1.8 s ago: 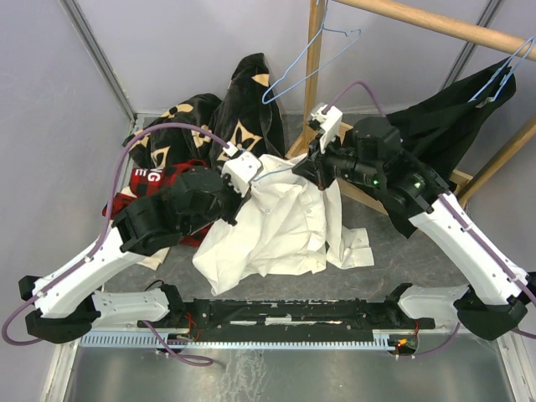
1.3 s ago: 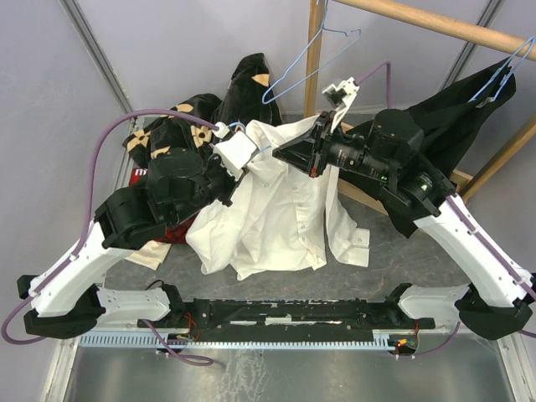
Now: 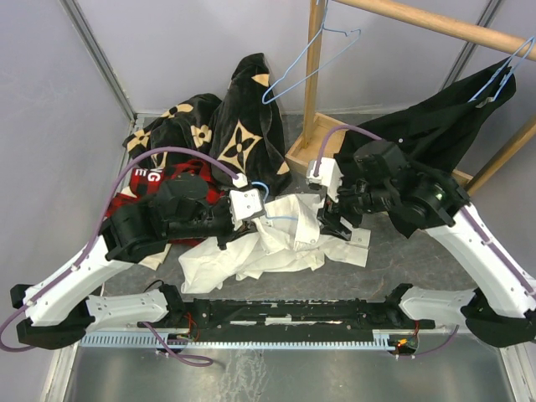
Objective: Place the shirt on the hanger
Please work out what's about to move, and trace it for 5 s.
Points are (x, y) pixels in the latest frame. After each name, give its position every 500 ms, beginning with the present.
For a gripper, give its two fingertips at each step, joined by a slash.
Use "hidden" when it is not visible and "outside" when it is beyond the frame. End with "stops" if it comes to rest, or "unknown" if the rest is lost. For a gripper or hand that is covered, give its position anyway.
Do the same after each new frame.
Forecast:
white button-up shirt: (271, 242) (273, 245) (282, 232) (294, 204) (295, 168) (297, 209) (297, 221) (298, 230) (295, 238) (292, 242) (293, 244)
blue wire hanger: (271, 217) (273, 215) (291, 196) (317, 162) (336, 133) (303, 165) (294, 180) (288, 195) (280, 216) (280, 228) (281, 231)
robot's left gripper: (261, 227)/(261, 227) (267, 223)/(267, 223) (243, 182)/(259, 207) (199, 172)/(226, 193) (186, 170)/(215, 187) (198, 178)/(224, 195) (216, 178)/(238, 201) (238, 176)/(255, 205) (258, 169)/(271, 202) (267, 177)/(276, 206) (280, 203)/(280, 203)
robot's right gripper: (319, 231)/(325, 205) (297, 245)/(296, 233) (312, 219)/(312, 219) (333, 187)/(333, 187) (347, 153)/(347, 153) (323, 188)/(323, 188) (312, 203)/(312, 203) (310, 217)/(310, 217) (305, 237)/(305, 237) (308, 248)/(308, 248) (312, 248)/(312, 248)

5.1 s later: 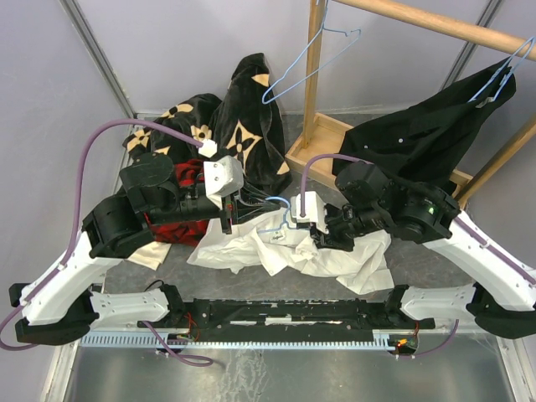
white button-up shirt: (293, 245) (291, 247) (291, 248) (292, 249) (292, 248) (293, 241) (302, 196) (303, 180) (303, 182) (303, 187) (305, 192)
blue wire hanger: (281, 230) (277, 231) (277, 232) (280, 233) (281, 231) (285, 218) (315, 154) (320, 138) (322, 141) (320, 147) (318, 152)
robot's left gripper: (280, 203)/(280, 203) (270, 206)/(270, 206) (276, 207)/(276, 207) (279, 207)/(279, 207) (279, 206)/(279, 206) (261, 181)/(271, 205) (232, 166)/(252, 193) (288, 173)/(304, 198) (309, 181)/(320, 209) (318, 188)/(326, 211) (322, 199)/(324, 208)
robot's right gripper: (312, 246)/(312, 246) (329, 255)/(329, 228) (304, 233)/(307, 207) (272, 224)/(274, 212) (270, 227)/(271, 219) (276, 208)/(276, 208) (319, 130)/(319, 130) (322, 105)/(322, 105) (324, 115)/(324, 115) (321, 122)/(321, 122) (321, 125)/(321, 125)

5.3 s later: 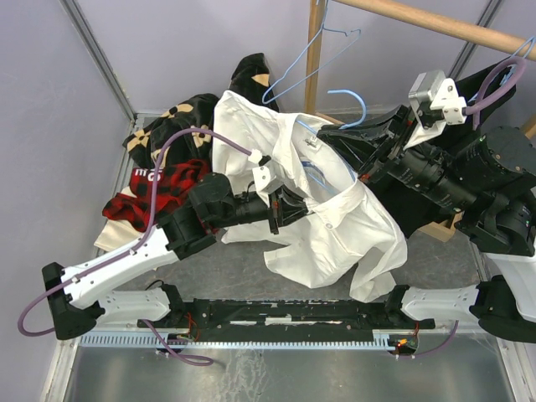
white button-up shirt: (307, 195) (309, 191) (313, 190) (313, 191) (312, 193) (312, 196) (317, 229) (322, 233) (323, 243) (327, 238) (329, 215)
blue wire hanger: (318, 154) (325, 151) (332, 150) (331, 149) (326, 149) (323, 150) (311, 177) (322, 186) (316, 198) (325, 197) (345, 176)
robot's left gripper: (318, 207)/(318, 207) (302, 207)/(302, 207) (287, 198)/(287, 198) (265, 188)/(265, 188) (278, 198)/(278, 198) (271, 188)/(281, 201) (240, 199)/(256, 214) (228, 200)/(248, 217) (223, 197)/(243, 214) (228, 199)/(247, 217) (229, 197)/(243, 215)
robot's right gripper: (321, 127)/(321, 127) (330, 123)/(330, 123) (345, 121)/(345, 121) (342, 126)/(342, 126) (329, 122)/(329, 122) (334, 127)/(334, 127) (306, 161)/(306, 161) (318, 171)/(318, 171) (310, 184)/(310, 184) (313, 199)/(313, 199) (341, 167)/(341, 167)

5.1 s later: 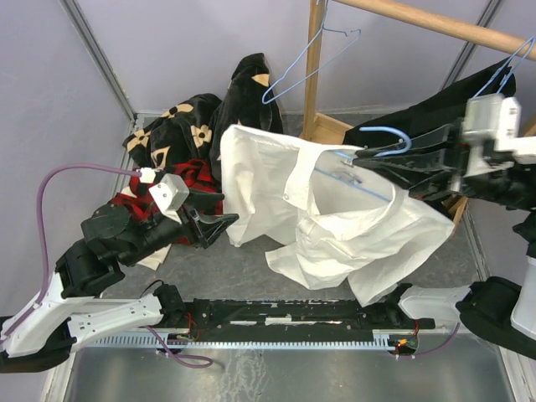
white button-up shirt: (330, 210) (316, 237) (310, 257) (307, 261) (306, 261) (305, 262) (304, 265) (303, 265) (301, 257) (303, 234) (328, 209)
blue wire hanger: (350, 172) (317, 196) (301, 229) (291, 236) (284, 237) (281, 239) (280, 245) (281, 245) (293, 223) (322, 182) (351, 142)
robot's left gripper: (228, 196)/(241, 214) (217, 190)/(232, 214) (248, 171)/(263, 200) (272, 189)/(277, 216) (282, 207)/(282, 207) (277, 210)/(277, 210) (276, 226)/(276, 226) (276, 226)/(276, 226) (258, 195)/(267, 229) (232, 182)/(254, 210) (239, 187)/(262, 212)
robot's right gripper: (351, 153)/(351, 153) (302, 176)/(302, 176) (291, 220)/(291, 220) (280, 228)/(280, 228) (279, 231)/(279, 230) (315, 252)/(315, 218) (330, 267)/(331, 236) (329, 259)/(329, 259) (341, 249)/(341, 249) (354, 225)/(354, 225) (365, 193)/(365, 193)

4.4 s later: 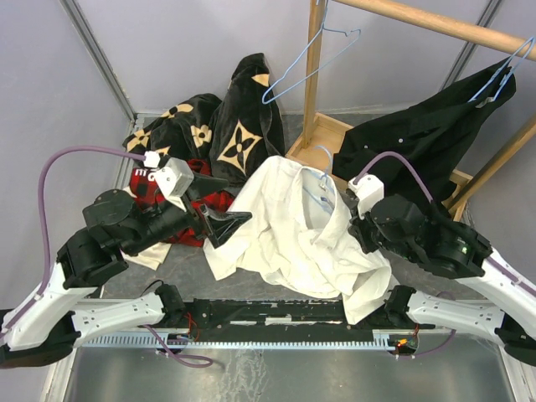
white button-up shirt: (300, 237) (325, 212) (356, 186) (361, 170) (362, 167) (364, 165) (364, 164) (364, 164) (364, 164) (361, 159) (363, 153)
blue wire hanger: (319, 187) (346, 147) (392, 103) (404, 68) (414, 62) (412, 65) stops
robot's left gripper: (232, 183)/(253, 212) (239, 187)/(262, 212) (238, 190)/(261, 215) (242, 191)/(265, 216) (253, 192)/(275, 217) (250, 192)/(274, 214) (267, 202)/(291, 220) (317, 234)/(339, 254) (331, 246)/(346, 259) (307, 213)/(307, 213) (306, 198)/(324, 213)
robot's right gripper: (351, 228)/(351, 228) (363, 196)/(363, 196) (392, 154)/(392, 154) (398, 116)/(398, 116) (411, 109)/(411, 109) (394, 121)/(415, 124) (409, 157)/(440, 157) (410, 196)/(439, 197) (405, 205)/(433, 205) (402, 210)/(429, 209) (396, 213)/(423, 212)

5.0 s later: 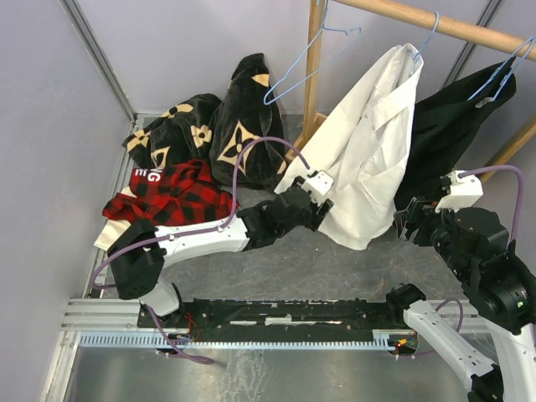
white button-up shirt: (363, 153) (363, 155) (363, 155) (363, 153) (357, 142) (362, 136) (367, 130) (370, 129) (367, 134) stops
bare blue wire hanger: (314, 54) (314, 54) (314, 54) (314, 54) (314, 54) (317, 52) (320, 49) (321, 46) (315, 48) (331, 45) (323, 46)
robot's left gripper: (308, 196)/(325, 209) (297, 218)/(315, 234) (306, 220)/(323, 236) (315, 218)/(316, 219) (310, 175)/(310, 175) (331, 161)/(331, 161) (346, 158)/(346, 158) (361, 149)/(370, 152) (339, 138)/(362, 145) (302, 152)/(328, 157) (296, 158)/(321, 163)
robot's right gripper: (396, 213)/(423, 212) (392, 217)/(418, 216) (395, 219)/(421, 218) (400, 222)/(427, 220) (405, 223)/(433, 221) (410, 228)/(438, 227) (412, 229)/(440, 228) (415, 233)/(444, 232) stops

